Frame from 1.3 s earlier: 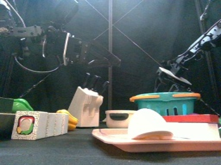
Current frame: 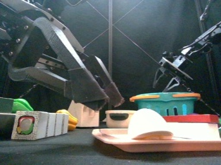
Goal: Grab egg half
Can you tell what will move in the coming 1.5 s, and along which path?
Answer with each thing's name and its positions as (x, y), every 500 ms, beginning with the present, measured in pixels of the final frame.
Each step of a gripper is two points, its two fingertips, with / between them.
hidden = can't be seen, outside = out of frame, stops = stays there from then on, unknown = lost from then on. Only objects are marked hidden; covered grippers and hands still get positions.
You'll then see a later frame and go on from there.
left gripper: (105, 103)/(123, 102) (131, 126)/(140, 117) (147, 136)/(150, 124) (155, 136)/(155, 126)
right gripper: (153, 87)/(163, 93) (152, 91)/(163, 96) (152, 93)/(162, 98) (152, 94)/(162, 98)

